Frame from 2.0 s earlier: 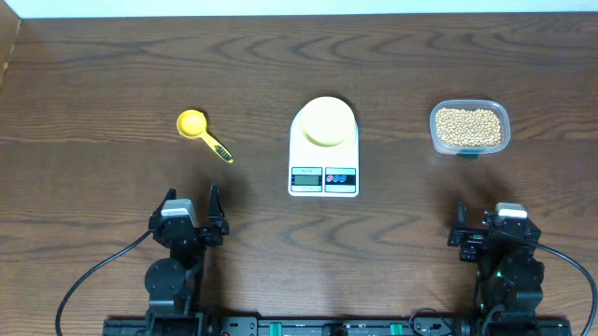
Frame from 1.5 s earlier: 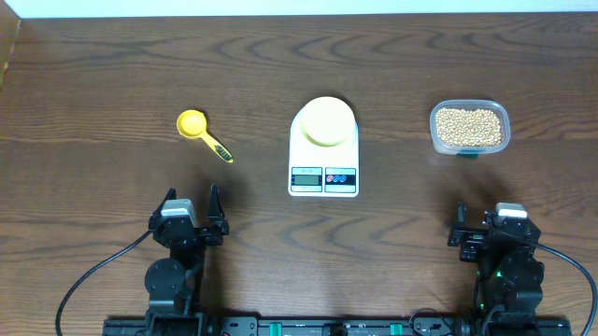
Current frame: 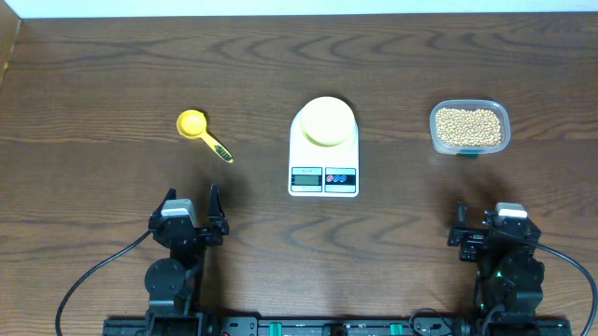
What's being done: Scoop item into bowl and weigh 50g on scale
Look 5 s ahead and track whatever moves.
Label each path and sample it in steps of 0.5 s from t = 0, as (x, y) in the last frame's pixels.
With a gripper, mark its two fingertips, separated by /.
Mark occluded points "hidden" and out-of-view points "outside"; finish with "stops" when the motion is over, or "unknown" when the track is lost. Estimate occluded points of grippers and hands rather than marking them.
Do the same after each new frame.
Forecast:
robot's left gripper: (176, 188)/(214, 187) (175, 188)/(214, 186) (133, 163)/(181, 159) (134, 66)/(183, 61) (157, 114)/(209, 109) (149, 108)/(195, 99) (145, 128)/(186, 116) (151, 130)/(190, 119) (152, 126)/(184, 117) (160, 121)/(175, 117) (168, 122)/(169, 122)
robot's right gripper: (460, 205)/(514, 209) (462, 201)/(516, 205) (502, 165)/(568, 176) (490, 85)/(559, 84) (421, 89)/(466, 85) (413, 94)/(456, 91) (418, 80)/(462, 78) (409, 75)/(447, 78) (401, 78)/(438, 81) (394, 79)/(430, 83) (396, 78)/(431, 82)

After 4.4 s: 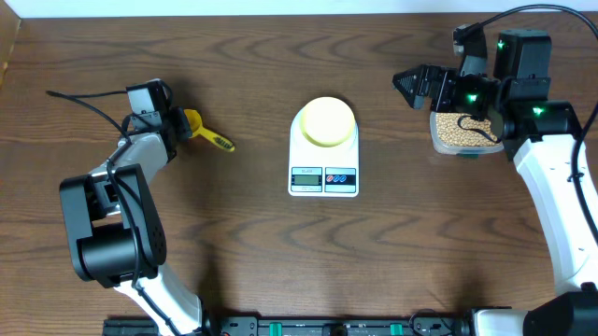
yellow measuring scoop: (200, 130) (198, 125) (196, 118) (202, 105) (260, 95) (314, 89) (315, 84) (319, 81) (326, 78) (331, 69) (387, 66)
robot's left gripper: (159, 122)/(177, 116) (168, 122)/(169, 121) (169, 126)/(170, 125) (156, 105)/(158, 105) (214, 80)/(215, 80) (285, 81)/(286, 80) (287, 72)/(288, 72) (288, 69)/(289, 69) (296, 70)/(297, 70) (285, 55)/(310, 58) (273, 103)/(302, 111)
robot's right gripper: (395, 79)/(430, 82) (395, 78)/(431, 82) (398, 77)/(434, 82) (399, 76)/(435, 82) (389, 75)/(421, 77) (358, 91)/(376, 85) (348, 96)/(360, 92) (350, 93)/(358, 90) (354, 91)/(354, 91) (353, 82)/(353, 82) (409, 61)/(409, 61)

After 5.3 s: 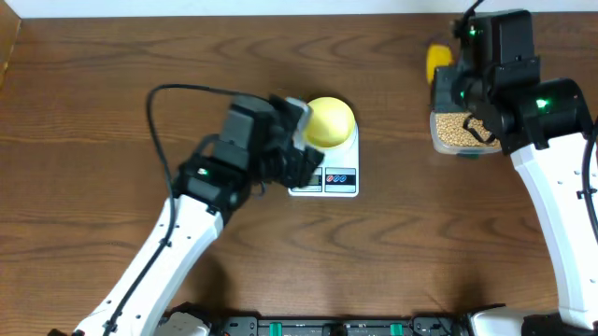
robot's left gripper: (297, 142)/(323, 155) (317, 173)/(342, 188) (332, 179)/(356, 193) (332, 175)/(355, 188) (329, 170)/(353, 183) (333, 175)/(357, 189) (333, 177)/(356, 191) (334, 176)/(357, 190) (334, 176)/(357, 190) (333, 166)/(358, 181) (290, 176)/(318, 191)
robot's right gripper: (447, 82)/(447, 82) (478, 108)/(478, 108) (485, 111)/(485, 111) stops

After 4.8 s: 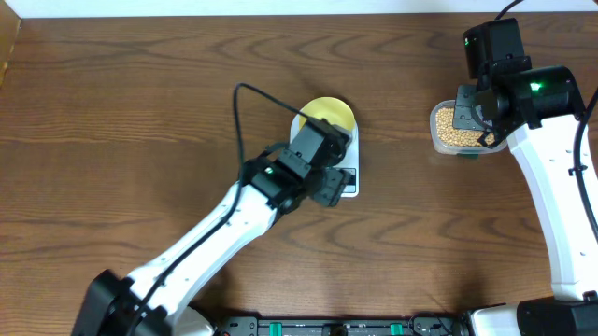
robot's left gripper: (315, 166)/(342, 181) (279, 164)/(309, 178) (272, 160)/(304, 174) stops
robot's right gripper: (484, 113)/(484, 113) (489, 113)/(489, 113) (500, 115)/(500, 115) (487, 126)/(487, 126) (475, 131)/(475, 131) (474, 141)/(474, 141) (475, 146)/(475, 146) (470, 147)/(470, 147) (471, 148)/(471, 148) (475, 148)/(475, 148) (466, 149)/(466, 149)

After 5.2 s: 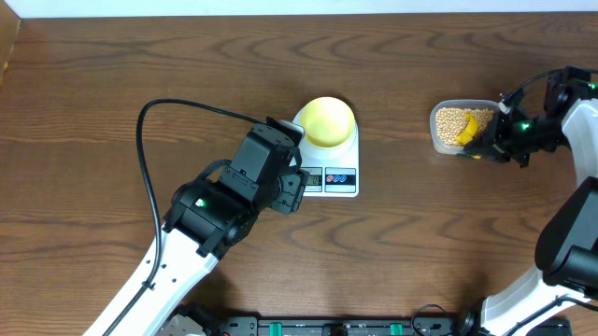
yellow measuring scoop: (467, 131) (468, 129) (472, 125) (482, 123) (475, 110) (458, 98) (415, 91) (349, 98) (343, 108) (337, 118) (333, 124)
robot's right gripper: (467, 150)/(467, 150) (477, 148)/(477, 148) (481, 145)/(481, 145) (492, 146)/(492, 146) (488, 137)/(488, 137) (473, 126)/(473, 126) (427, 121)/(427, 121) (373, 125)/(373, 125) (363, 125)/(363, 125) (366, 134)/(366, 134) (354, 142)/(354, 142)

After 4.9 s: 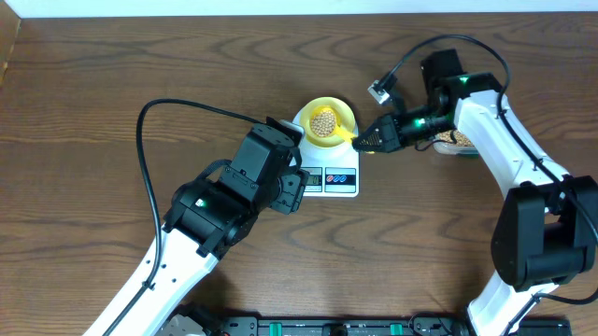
yellow measuring scoop: (332, 126) (338, 118) (340, 118) (335, 117) (333, 113) (340, 111) (337, 110) (337, 109) (336, 107) (333, 106) (332, 105)
robot's right gripper: (355, 144)/(355, 144) (360, 135)/(360, 135) (360, 138)/(360, 138) (357, 133)/(357, 133) (355, 131)/(355, 131) (361, 130)/(361, 130) (359, 129)/(359, 129) (360, 129)/(360, 129) (358, 130)/(358, 130) (356, 121)/(356, 121) (351, 111)/(351, 111)

